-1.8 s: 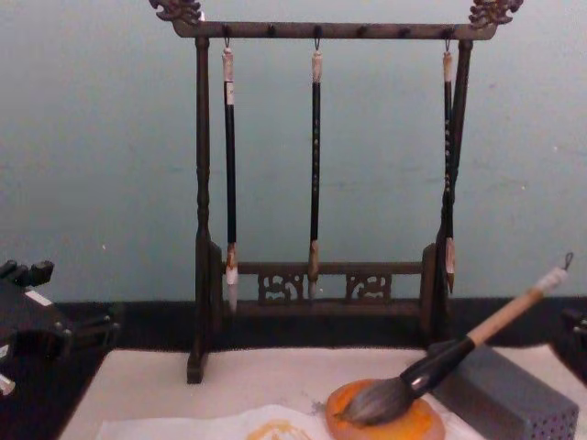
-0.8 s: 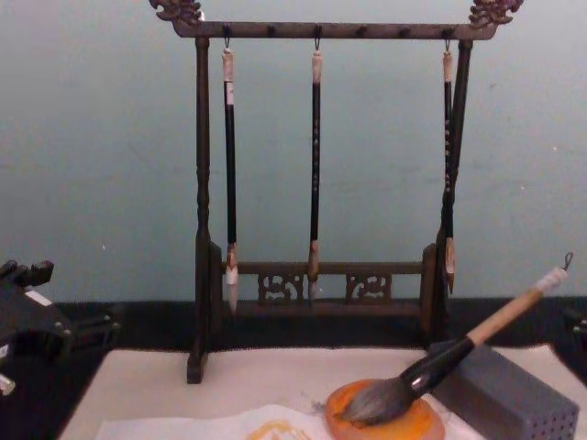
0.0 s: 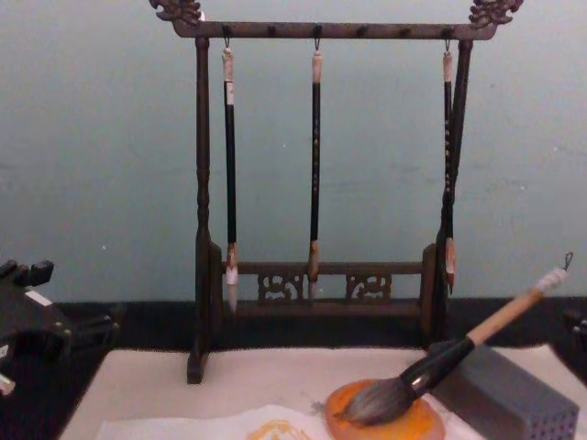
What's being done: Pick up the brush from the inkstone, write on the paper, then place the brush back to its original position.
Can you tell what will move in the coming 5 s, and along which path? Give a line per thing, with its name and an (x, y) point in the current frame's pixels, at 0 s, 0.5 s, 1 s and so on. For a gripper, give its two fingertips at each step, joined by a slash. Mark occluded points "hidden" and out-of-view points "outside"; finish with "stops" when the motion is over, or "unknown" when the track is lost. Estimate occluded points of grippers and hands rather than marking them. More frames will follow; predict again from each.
large calligraphy brush: (449, 355) (449, 355) (449, 355) (449, 355) (449, 355) (449, 355) (449, 355) (449, 355) (451, 354) (452, 347) (446, 318)
right gripper: (565, 319)/(585, 293) (558, 314)/(585, 299) (538, 293)/(585, 307) (519, 280)/(567, 318) (501, 270)/(548, 327) (489, 272)/(536, 328) (490, 274)/(536, 330) (493, 281)/(531, 321) (502, 292)/(520, 304) (500, 282)/(519, 291) (485, 241)/(504, 249)

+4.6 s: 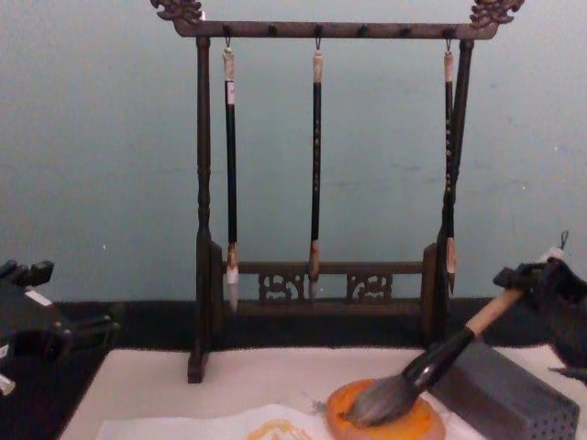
large calligraphy brush: (452, 346) (444, 308) (429, 279) (399, 277) (373, 301) (350, 328) (338, 359) (327, 384) (331, 395) (345, 405) (379, 412)
right gripper: (500, 279)/(518, 288) (480, 228)/(499, 235) (454, 188)/(474, 192) (414, 177)/(435, 178) (380, 198)/(397, 190) (347, 223)/(359, 206) (332, 249)/(343, 227) (317, 275)/(329, 251) (319, 290)/(330, 267) (335, 300)/(344, 276) (370, 309)/(379, 284)

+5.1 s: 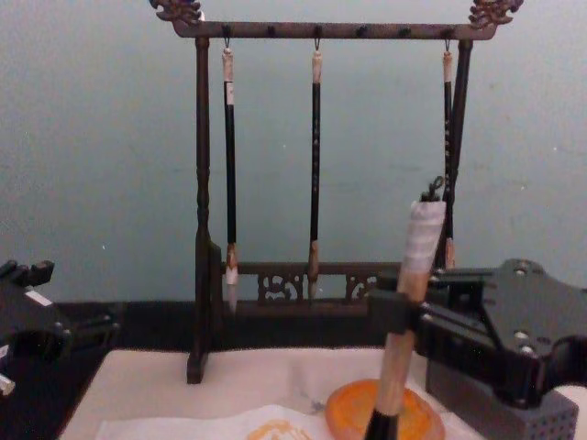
large calligraphy brush: (384, 413) (414, 408) (439, 403) (460, 381) (452, 311) (454, 280) (454, 260) (450, 287) (454, 309) (459, 317) (455, 325)
right gripper: (375, 310)/(384, 285) (406, 305)/(414, 280) (433, 302)/(441, 279) (455, 280)/(463, 259) (461, 204)/(474, 191) (482, 182)/(499, 179) (498, 172)/(518, 179) (497, 210)/(516, 220) (501, 235)/(520, 246) (504, 244)/(523, 255) (501, 251)/(520, 262)

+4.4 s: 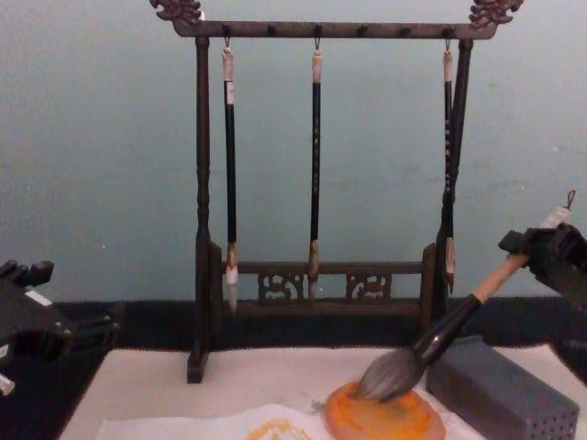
large calligraphy brush: (460, 315) (456, 323) (452, 332) (448, 339) (448, 341) (448, 344) stops
right gripper: (504, 242)/(524, 253) (501, 250)/(521, 261) (498, 258)/(518, 269) (493, 265)/(514, 276) (492, 264)/(515, 280) (486, 256)/(523, 293) (482, 248)/(531, 305) (490, 249)/(537, 306) (507, 255)/(556, 305) (511, 276)/(568, 302) (474, 308)/(544, 300)

